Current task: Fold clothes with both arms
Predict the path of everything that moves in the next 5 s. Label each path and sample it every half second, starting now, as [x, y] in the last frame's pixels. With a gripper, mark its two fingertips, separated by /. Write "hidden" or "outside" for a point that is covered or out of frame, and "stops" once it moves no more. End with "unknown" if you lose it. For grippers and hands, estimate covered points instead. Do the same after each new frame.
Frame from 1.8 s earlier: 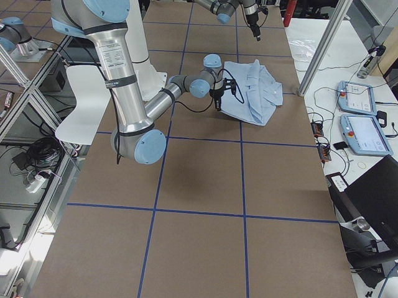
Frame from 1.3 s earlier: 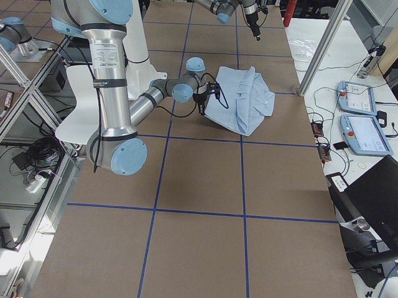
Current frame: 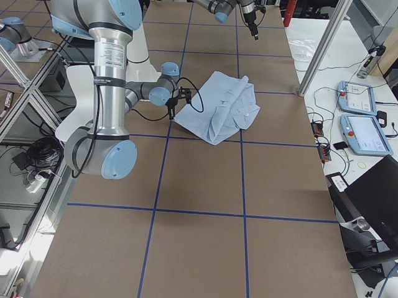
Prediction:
light blue shirt: [220, 107] [216, 108] [209, 109] [205, 110] stops
robot's left gripper: [253, 37]/[256, 40] [253, 37]/[256, 41] [253, 37]/[256, 41] [252, 37]/[255, 41] [251, 38]/[254, 42] [240, 48]/[243, 51] [225, 62]/[230, 65] [213, 70]/[218, 74] [210, 73]/[214, 78] [210, 74]/[214, 78] [211, 76]/[212, 77]
robot's right gripper: [171, 119]/[171, 119] [166, 119]/[166, 119] [160, 119]/[160, 119] [149, 113]/[149, 114] [152, 99]/[153, 108] [176, 81]/[178, 94] [197, 77]/[198, 91] [202, 79]/[203, 94] stops

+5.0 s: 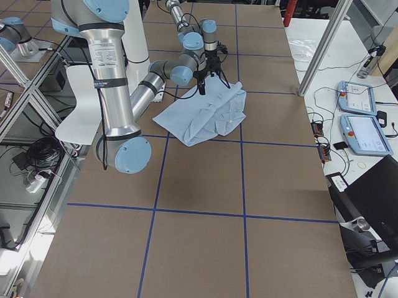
light blue shirt: [205, 110] [207, 107] [210, 104] [216, 99] [221, 94] [226, 94] [230, 93] stops
robot's left gripper: [211, 76]/[212, 77] [212, 75]/[212, 75] [222, 69]/[222, 69] [236, 65]/[236, 65] [251, 70]/[251, 70] [262, 72]/[262, 72] [266, 72]/[266, 72] [267, 72]/[267, 72] [269, 72]/[269, 72] [268, 71]/[269, 72] [268, 64]/[272, 69]

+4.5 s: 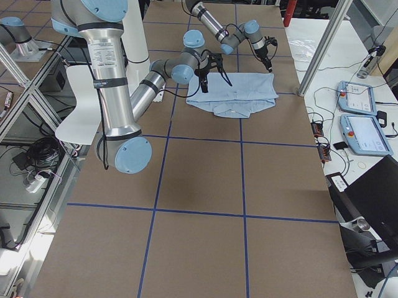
robot's left gripper: [268, 70]/[270, 72] [269, 63]/[272, 69] [266, 50]/[268, 56] [256, 39]/[257, 45] [248, 35]/[248, 40] stops
robot's right gripper: [205, 78]/[206, 92] [206, 78]/[207, 92] [211, 77]/[212, 91] [214, 79]/[216, 91] [209, 83]/[212, 93] [205, 86]/[210, 95] [202, 86]/[208, 94] [200, 90]/[205, 97] [199, 95]/[205, 102] [200, 97]/[205, 105] [204, 101]/[210, 108]

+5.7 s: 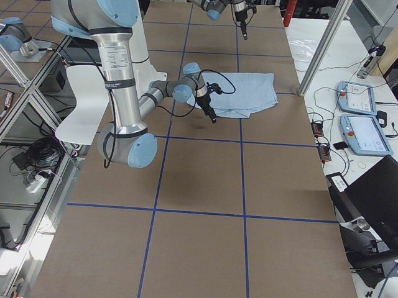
robot's left gripper: [245, 36]/[245, 40] [245, 36]/[245, 40] [244, 36]/[244, 40] [244, 36]/[244, 40] [243, 36]/[243, 40] [230, 43]/[231, 46] [210, 53]/[212, 56] [191, 63]/[194, 68] [189, 68]/[192, 74] [189, 70]/[192, 75] [190, 73]/[192, 76]
robot's right gripper: [207, 115]/[214, 122] [213, 105]/[220, 113] [226, 93]/[233, 100] [234, 91]/[240, 99] [231, 89]/[236, 98] [222, 90]/[226, 101] [214, 91]/[216, 103] [210, 91]/[211, 103] stops

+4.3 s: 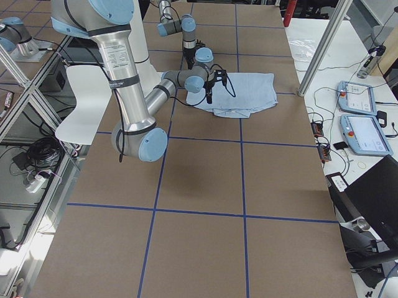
robot's right gripper: [209, 91]/[210, 103] [209, 91]/[210, 103] [209, 91]/[210, 103] [209, 91]/[210, 103] [204, 90]/[204, 102] [192, 90]/[189, 101] [188, 93]/[183, 103] [189, 95]/[184, 104] stops

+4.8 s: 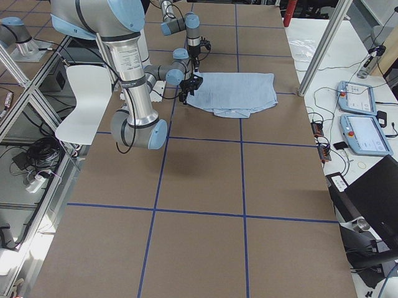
light blue shirt: [233, 94] [233, 94] [233, 94] [233, 94] [233, 94] [233, 94] [233, 94] [231, 93] [220, 91] stops
robot's left gripper: [196, 72]/[196, 72] [196, 72]/[196, 72] [196, 72]/[196, 72] [196, 72]/[196, 72] [196, 72]/[196, 72] [196, 72]/[196, 72] [196, 72]/[196, 72] [194, 69]/[194, 69] [182, 62]/[182, 62] [176, 56]/[176, 56] [199, 54]/[199, 54]
robot's right gripper: [191, 95]/[185, 104] [190, 97]/[183, 106] [190, 98]/[184, 106] [189, 99]/[184, 106] [189, 99]/[185, 104] [188, 99]/[188, 99] [188, 99]/[188, 99] [186, 93]/[186, 93] [177, 84]/[177, 84] [176, 81]/[176, 81] [196, 78]/[196, 78]

